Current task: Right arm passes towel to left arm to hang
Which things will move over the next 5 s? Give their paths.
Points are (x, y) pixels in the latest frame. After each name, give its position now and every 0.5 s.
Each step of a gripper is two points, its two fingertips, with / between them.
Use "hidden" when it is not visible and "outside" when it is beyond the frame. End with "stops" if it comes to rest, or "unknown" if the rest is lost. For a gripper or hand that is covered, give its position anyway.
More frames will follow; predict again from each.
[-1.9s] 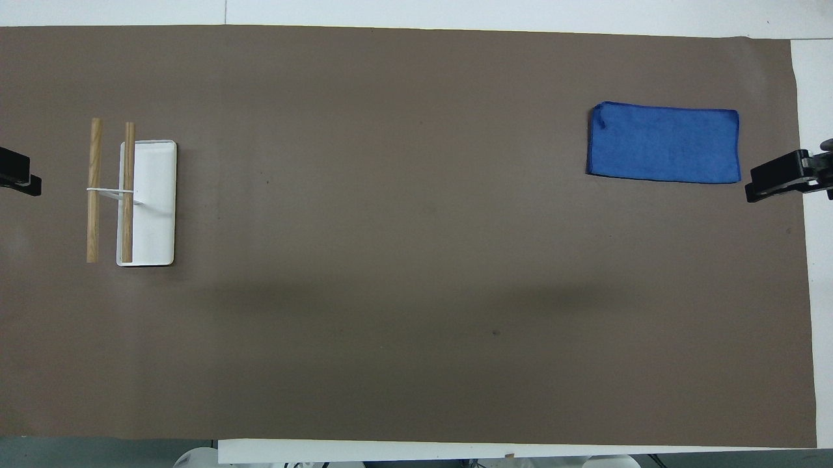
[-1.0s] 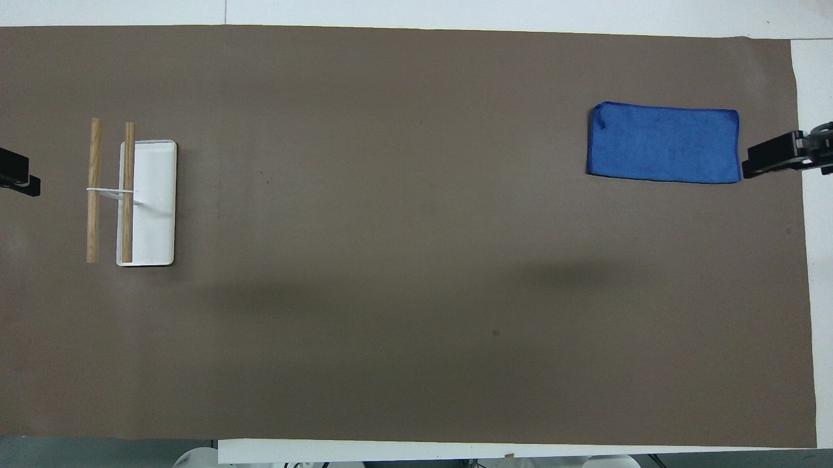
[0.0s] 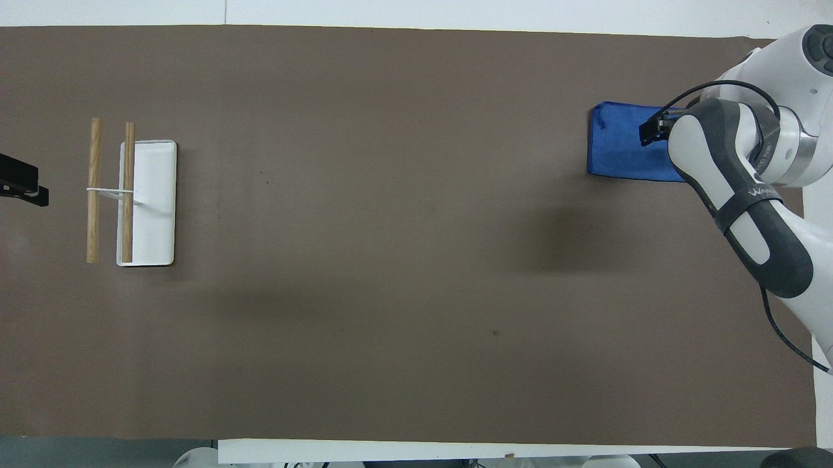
blue towel: (664, 143) (664, 143) (664, 145) (658, 147) (604, 145) (477, 166) (364, 177) (337, 175) stops
robot's left gripper: (39, 197)/outside (38, 199)/outside (38, 199)/outside (38, 199)/outside (36, 189)/outside (133, 162)/(74, 205) (252, 154)/(225, 216) (287, 142)/(275, 200) (301, 150)/(293, 192) (302, 157)/(298, 182) (296, 167)/(296, 168)
robot's right gripper: (688, 140)/(644, 141) (682, 159)/(642, 161) (676, 164)/(645, 166) (662, 167)/(658, 167) (623, 151)/(621, 151) (491, 150)/(489, 148) (374, 147)/(372, 144) (360, 145)/(359, 141) (353, 149)/(351, 145) (351, 150)/(350, 146) (344, 147)/(343, 143)

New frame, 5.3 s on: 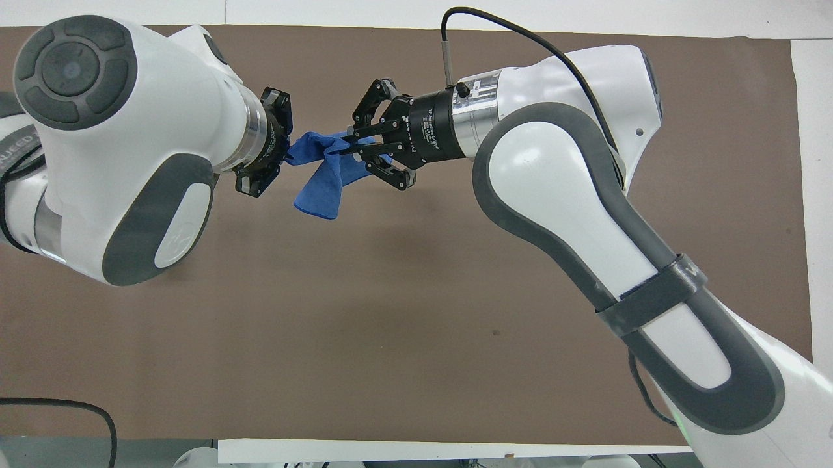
blue towel: (327, 172) (277, 173) (281, 185) (199, 164) (147, 164) (111, 177) (87, 184) (95, 180) (96, 181) (101, 185) (122, 186)
robot's left gripper: (286, 149)/(285, 150) (259, 142)/(259, 143) (218, 146)/(217, 147) (136, 129)/(135, 130) (65, 132)/(64, 133) (5, 159)/(4, 160) outside outside outside outside (4, 172)/outside
robot's right gripper: (344, 149)/(342, 140) (445, 151)/(409, 119) (667, 144)/(610, 135) (800, 159)/(718, 157) outside/(761, 182) outside/(796, 196) outside/(789, 215) stops

